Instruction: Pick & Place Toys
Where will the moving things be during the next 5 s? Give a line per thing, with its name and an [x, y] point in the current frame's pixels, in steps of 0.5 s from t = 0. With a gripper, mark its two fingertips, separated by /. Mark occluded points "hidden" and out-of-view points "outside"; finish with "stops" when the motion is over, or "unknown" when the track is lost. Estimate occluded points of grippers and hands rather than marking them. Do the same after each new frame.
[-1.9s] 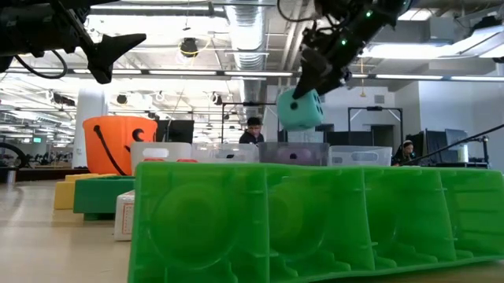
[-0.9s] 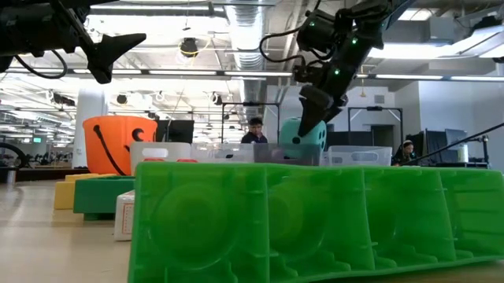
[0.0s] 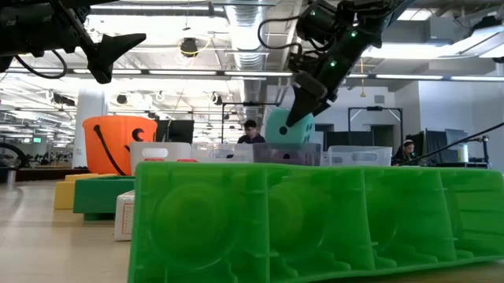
teal foam die: [289, 132] [285, 128] [274, 114] [270, 107] [272, 106] [275, 107] [279, 107] [306, 79] [311, 78] [296, 83] [287, 85]
robot's left gripper: [146, 34]/outside [146, 34]/outside [146, 34]/outside [146, 34]/outside [147, 37]/outside [194, 59]/[204, 41] [274, 82]/[283, 73] [282, 86]/[285, 83] [280, 42]/[281, 40] [295, 44]/[295, 44] [297, 60]/[297, 60]
robot's right gripper: [287, 124]/[299, 123] [288, 124]/[299, 124] [272, 109]/[285, 109] [264, 98]/[283, 98] [268, 104]/[286, 106] [270, 90]/[286, 98] [274, 103]/[290, 107] [292, 67]/[307, 75] [301, 77]/[314, 86] [275, 66]/[286, 79] [276, 70]/[287, 82]

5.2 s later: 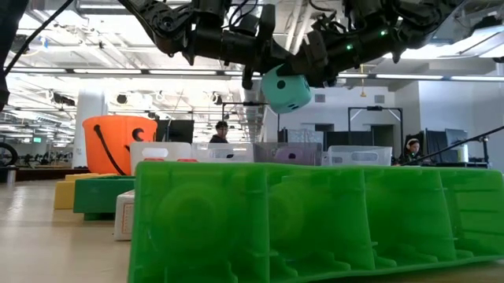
teal foam die: [286, 89] [290, 99] [291, 103] [291, 112] [291, 142] stops
robot's left gripper: [297, 62]/[297, 62] [301, 77]/[301, 77] [300, 83]/[300, 83] [298, 88]/[298, 88] [291, 99]/[291, 99] [276, 42]/[276, 42] outside outside outside outside outside
robot's right gripper: [277, 72]/[288, 83] [278, 75]/[290, 86] [279, 79]/[291, 89] [279, 79]/[290, 89] [277, 72]/[288, 84] [280, 80]/[288, 94] [306, 78]/[319, 91] [372, 128]/[386, 129] [390, 154]/[397, 155] [395, 175]/[399, 174] [388, 180]/[391, 181]

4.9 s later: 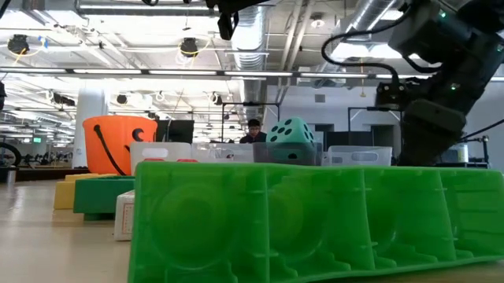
robot's left gripper: outside outside outside [265, 42]/[265, 42] [261, 49]/[261, 49] [260, 52]/[260, 52] [258, 59]/[258, 59] stops
robot's right gripper: [392, 181]/[396, 181] [398, 191]/[402, 191] [383, 182]/[383, 182] [387, 189]/[393, 186] [381, 184]/[381, 176] [363, 191]/[356, 186] [353, 196]/[337, 195] [354, 192]/[340, 193] [341, 157]/[336, 161] [342, 116]/[348, 119] [326, 119]/[338, 119]

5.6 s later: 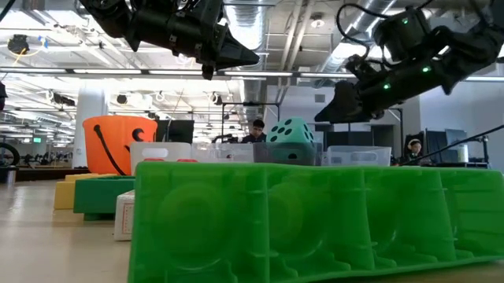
robot's left gripper: [258, 59]/[258, 59] [258, 59]/[258, 59] [259, 58]/[259, 58] [259, 57]/[259, 57] [262, 40]/[262, 40] stops
robot's right gripper: [314, 120]/[327, 122] [320, 122]/[330, 132] [334, 151]/[338, 156] [365, 162]/[367, 163] [388, 162]/[387, 165] [408, 191]/[397, 189] [358, 206]/[361, 199] [353, 205]/[357, 201] [351, 178]/[356, 176] [350, 120]/[359, 120] [349, 118]/[359, 117]

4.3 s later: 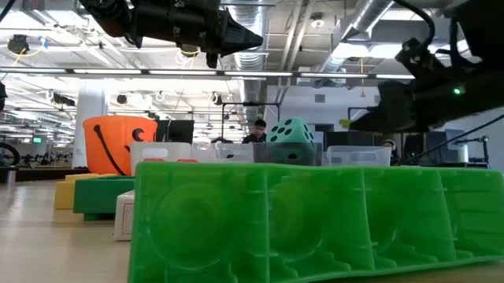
robot's left gripper: [262, 41]/[262, 41] [262, 41]/[262, 41] [262, 41]/[262, 41] [262, 42]/[262, 42] [261, 48]/[261, 48] [261, 48]/[261, 48] [258, 61]/[258, 61] [214, 117]/[213, 117] [189, 105]/[167, 87] [128, 148]/[77, 135] [124, 163]/[56, 175]
robot's right gripper: [352, 127]/[360, 128] [346, 118]/[356, 117] [337, 123]/[350, 123] [322, 119]/[336, 121] [336, 98]/[340, 111] [346, 109]/[353, 116] [331, 147]/[340, 150] [329, 153]/[337, 154] [331, 158]/[340, 159] [327, 141]/[337, 151] [312, 123]/[324, 134]

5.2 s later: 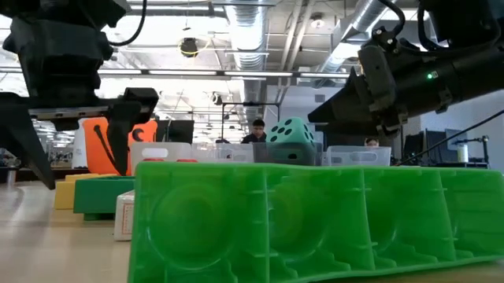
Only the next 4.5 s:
yellow building block: [85, 193] [83, 194] [82, 196] [80, 197] [47, 202] [29, 206] [32, 206] [47, 205] [61, 194] [68, 167]
dark green building block: [110, 197] [115, 197] [119, 197] [124, 197] [124, 197] [124, 197] [127, 198] [138, 200] stops
red building block: [171, 179] [180, 179] [190, 179] [199, 179] stops
robot's left gripper: [123, 169]/[56, 184] [144, 168]/[80, 182] [145, 195]/[75, 202] [111, 202]/[32, 186] [75, 203]/outside [79, 196]/outside [106, 210]/outside [93, 233]/outside [76, 244]/outside [102, 176]/[47, 175]
robot's right gripper: [310, 120]/[322, 132] [311, 124]/[323, 134] [311, 124]/[323, 135] [307, 162]/[321, 170] [285, 148]/[299, 155] [286, 151]/[300, 156] [286, 150]/[299, 156] [286, 150]/[299, 156] [285, 150]/[299, 155] [282, 140]/[296, 149]

